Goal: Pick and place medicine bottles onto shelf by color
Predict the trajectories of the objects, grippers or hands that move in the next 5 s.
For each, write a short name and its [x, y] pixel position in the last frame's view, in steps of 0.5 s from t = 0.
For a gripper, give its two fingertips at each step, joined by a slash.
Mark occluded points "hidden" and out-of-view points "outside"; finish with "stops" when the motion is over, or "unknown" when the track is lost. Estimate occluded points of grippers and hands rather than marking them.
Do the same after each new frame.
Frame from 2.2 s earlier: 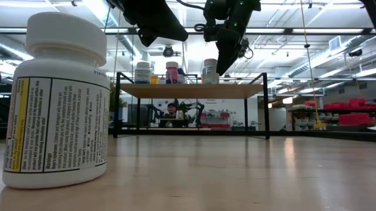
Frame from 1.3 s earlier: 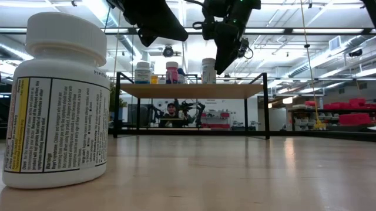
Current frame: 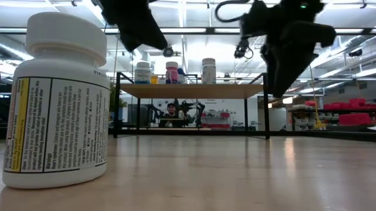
white aspirin bottle: [59, 103] [59, 103] [59, 103] [66, 104] [100, 106] [133, 108] [164, 111] [183, 114] [203, 117] [219, 120] [219, 120]
robot's left gripper: [166, 50]/[166, 48] outside [111, 23]/outside [101, 59]/[19, 5] [109, 68]/[42, 24] [92, 92]/[24, 69] [179, 101]/[176, 96] [215, 104]/[221, 101] [213, 104]/[221, 100] [175, 91]/[176, 87] [97, 62]/[89, 47]
robot's right gripper: [276, 97]/[270, 94] [272, 75]/[273, 80] [283, 75]/[283, 83] [286, 71]/[285, 80] [290, 70]/[288, 80] [291, 69]/[288, 79] [294, 69]/[290, 79] [309, 69]/[301, 79] [305, 67]/[298, 77] [279, 66]/[279, 75] [286, 65]/[284, 74]

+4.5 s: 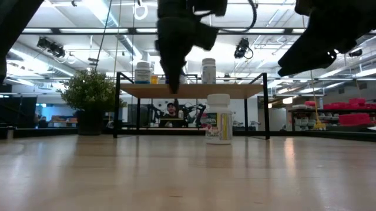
robot's left gripper: [175, 91]/[176, 87] [97, 62]/[89, 47] outside outside outside outside outside outside outside [47, 125]/[39, 124] [59, 127]/[52, 123]
robot's right gripper: [279, 66]/[279, 75] [286, 65]/[284, 74] [282, 65]/[281, 73] [282, 65]/[282, 73] [283, 65]/[282, 73] [284, 65]/[283, 74] [285, 65]/[284, 75] [286, 66]/[284, 75] [286, 66]/[284, 75] [288, 66]/[286, 76] [290, 66]/[287, 76]

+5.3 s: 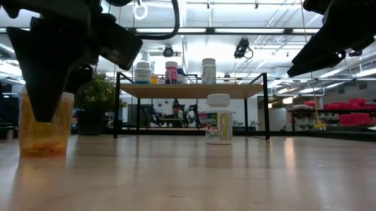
orange pill bottle with white lid: [46, 123] [46, 123] [46, 123] [46, 123] [46, 123] [46, 123] [46, 123] [48, 123] [54, 123] [137, 125] [181, 126]
robot's left gripper: [56, 125]/[44, 121] [71, 94]/[61, 77] [77, 63]/[69, 48] [67, 58]/[62, 51] [53, 52]/[52, 50] [36, 85]/[35, 85] [43, 86]/[43, 86] [50, 96]/[50, 96] [60, 113]/[60, 113] [134, 115]/[134, 115] [183, 111]/[183, 111]
robot's right gripper: [293, 65]/[288, 75] [293, 65]/[289, 76] [297, 64]/[292, 75] [297, 63]/[292, 75] [297, 63]/[292, 75] [303, 60]/[296, 73] stops

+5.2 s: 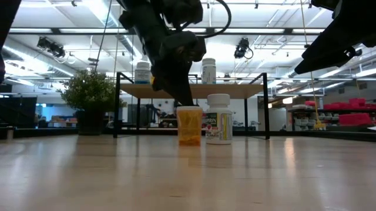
white aspirin bottle: [219, 120] [219, 120] [219, 120] [219, 120] [219, 120] [219, 120] [219, 120] [221, 113] [224, 78] [237, 58] [237, 64]
robot's left gripper: [188, 111]/[188, 110] [189, 94]/[192, 90] [178, 64]/[178, 58] [173, 48]/[175, 41] [173, 50]/[175, 43] [171, 49]/[173, 43] [169, 51]/[170, 45] [167, 56]/[168, 51] stops
robot's right gripper: [302, 60]/[296, 73] [299, 59]/[294, 72] [265, 58]/[263, 70] [231, 68]/[232, 75] [225, 80]/[224, 85] [222, 95]/[223, 99] [214, 106]/[217, 108] [220, 107]/[222, 108] [224, 69]/[227, 73] [236, 45]/[241, 48] [232, 54]/[238, 57]

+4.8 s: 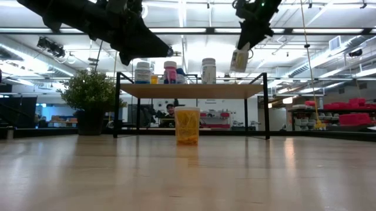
white aspirin bottle: [240, 56] [232, 76] stops
robot's left gripper: [167, 55]/[168, 50] [167, 55]/[168, 50] [167, 56]/[168, 51] [166, 57]/[168, 52] [166, 57]/[168, 52] [166, 57]/[168, 53] [166, 58]/[168, 53] [162, 58]/[163, 51] [155, 59]/[155, 53] [154, 60]/[154, 53] [152, 62]/[153, 55]
robot's right gripper: [239, 49]/[245, 51] [230, 69]/[235, 71] [231, 71]/[237, 73] [231, 71]/[238, 74] [231, 70]/[238, 73] [236, 46]/[243, 52] [232, 9]/[236, 22] [218, 15]/[220, 31] [199, 73]/[203, 75] [192, 71]/[198, 73] [187, 86]/[194, 86]

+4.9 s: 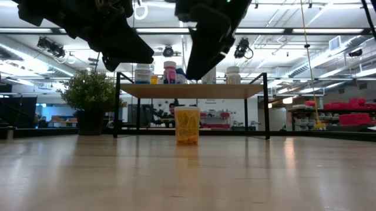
robot's right gripper: [188, 77]/[196, 79] [186, 100]/[192, 97] [185, 102]/[191, 100] [184, 103]/[191, 103] [193, 117]/[199, 116] [187, 114]/[193, 113] [187, 113]/[193, 113] [186, 113]/[193, 114] [183, 112]/[191, 112] stops

